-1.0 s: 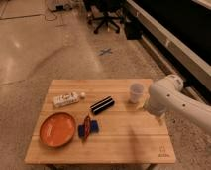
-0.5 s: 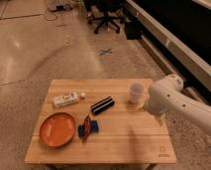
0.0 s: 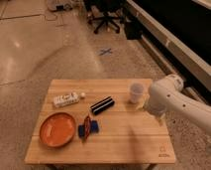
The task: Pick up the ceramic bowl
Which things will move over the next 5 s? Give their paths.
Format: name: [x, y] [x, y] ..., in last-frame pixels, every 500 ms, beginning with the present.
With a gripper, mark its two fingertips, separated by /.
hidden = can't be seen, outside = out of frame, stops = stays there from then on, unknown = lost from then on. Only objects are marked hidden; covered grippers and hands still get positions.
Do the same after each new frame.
robot's right gripper: [157, 122]/[135, 110] [157, 122]/[135, 110] [157, 122]/[135, 110] [157, 122]/[135, 110] [145, 121]/[123, 112] [120, 128]/[97, 121] [101, 132]/[77, 127] [91, 138]/[67, 132] [85, 143]/[60, 137] [84, 143]/[59, 138] [83, 143]/[60, 136]

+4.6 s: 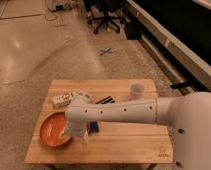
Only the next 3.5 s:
orange ceramic bowl: [58, 130] [58, 130] [58, 130] [58, 130] [57, 130] [55, 130] [49, 131] [48, 134]
robot's right gripper: [84, 143]/[59, 138] [83, 143]/[60, 135] [81, 142]/[59, 134] [78, 140]/[56, 132] [76, 140]/[54, 132] [67, 137]/[57, 133] [63, 137]/[62, 137] [64, 135]/[63, 135]

